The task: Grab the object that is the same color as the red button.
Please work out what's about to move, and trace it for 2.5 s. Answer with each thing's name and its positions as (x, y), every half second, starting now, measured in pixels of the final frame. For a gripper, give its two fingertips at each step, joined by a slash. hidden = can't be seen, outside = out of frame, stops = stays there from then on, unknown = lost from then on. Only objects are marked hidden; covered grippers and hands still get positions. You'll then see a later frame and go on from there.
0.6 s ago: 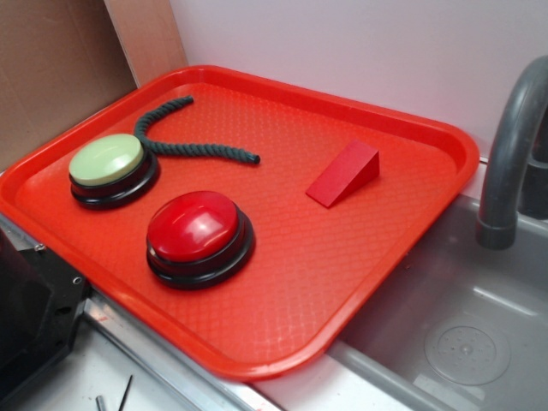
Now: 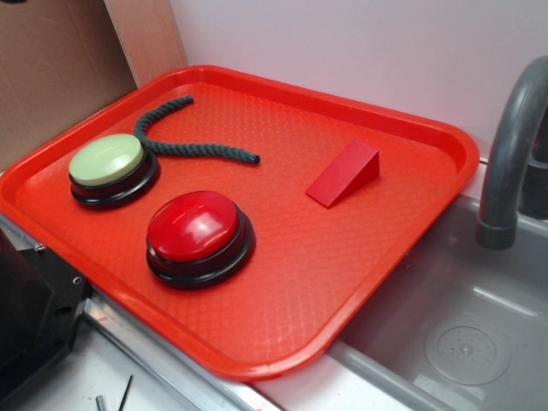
robot's right gripper: outside (95, 18)/(142, 34) (237, 95)/(293, 112) (325, 132)/(387, 152) (333, 156)/(392, 180) (344, 162)/(389, 179)

